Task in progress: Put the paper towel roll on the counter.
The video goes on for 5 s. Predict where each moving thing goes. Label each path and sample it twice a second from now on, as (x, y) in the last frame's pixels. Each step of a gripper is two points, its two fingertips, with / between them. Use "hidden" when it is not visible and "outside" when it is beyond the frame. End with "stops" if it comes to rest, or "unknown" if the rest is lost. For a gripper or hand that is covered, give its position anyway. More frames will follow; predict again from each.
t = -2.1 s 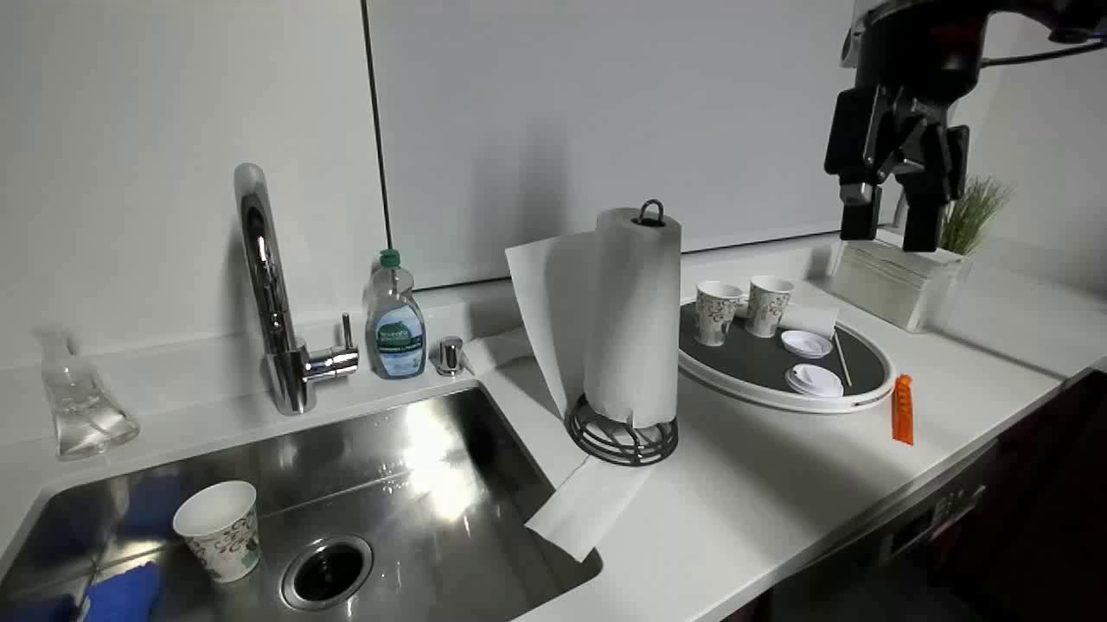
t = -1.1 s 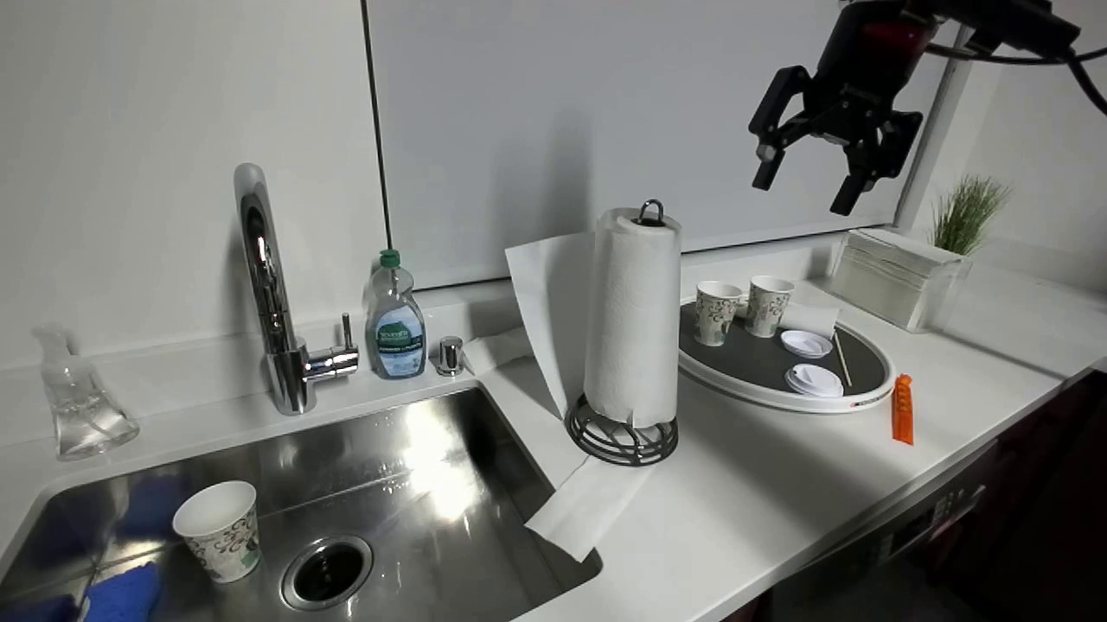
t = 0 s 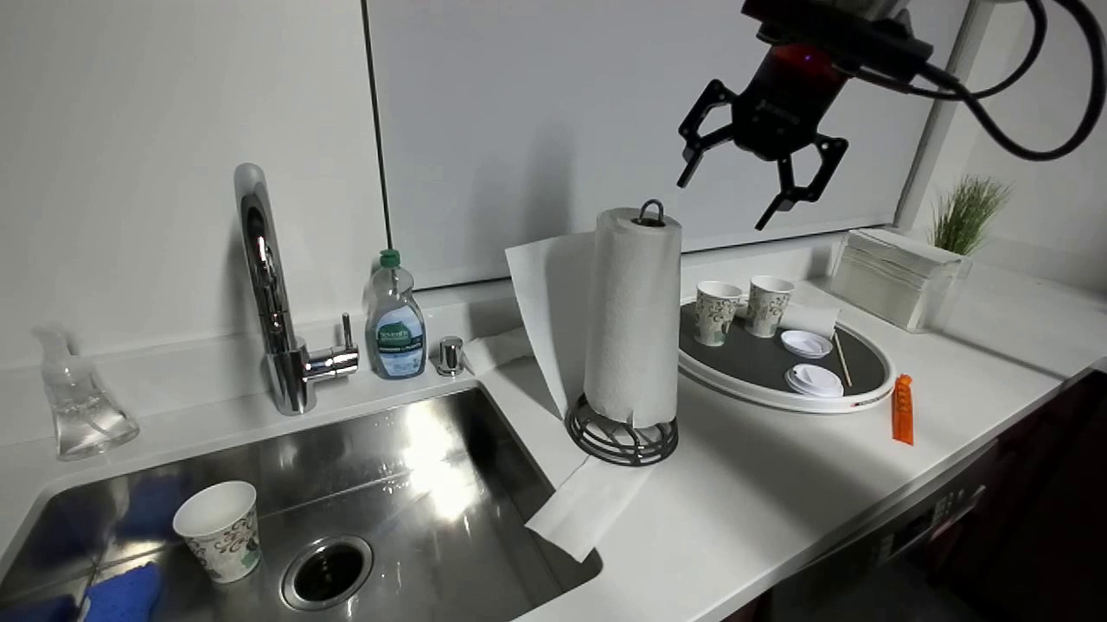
white paper towel roll: (633, 318) (633, 318) (633, 318) (633, 318) (633, 318) (634, 318) (639, 295) (645, 267) (668, 191) (716, 41) (760, 51)
gripper: (756, 227)/(686, 189) (750, 246)/(688, 204) (742, 259)/(682, 219) (722, 254)/(667, 215) (707, 257)/(657, 222) (679, 254)/(654, 237) (667, 243)/(656, 236) (672, 220)/(661, 212) (715, 117)/(703, 108) outside outside

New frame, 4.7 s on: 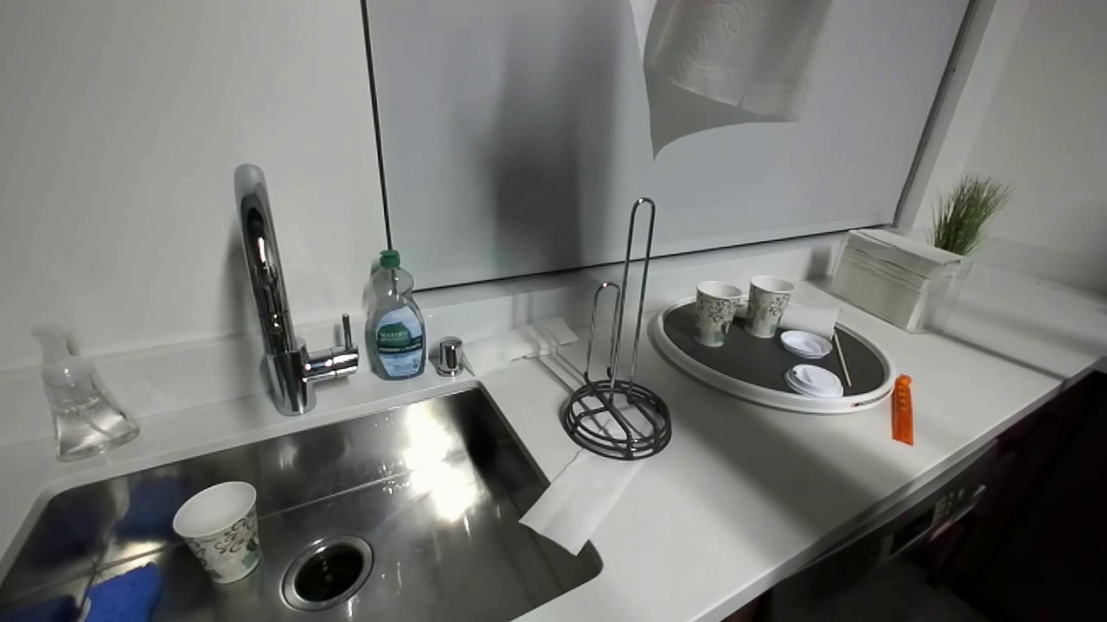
white paper towel roll: (745, 7) (774, 89) (778, 196) (749, 334) (771, 389) (777, 389) (808, 396) (855, 377) (808, 371) (758, 371) (737, 370)
gripper: outside outside (835, 104)/(823, 96) (804, 258)/(795, 249) (820, 322)/(814, 314) (821, 336)/(812, 320) (849, 348)/(843, 341) (905, 309)/(897, 303) (852, 313)/(845, 306) (784, 328)/(780, 321) (783, 330)/(763, 303)

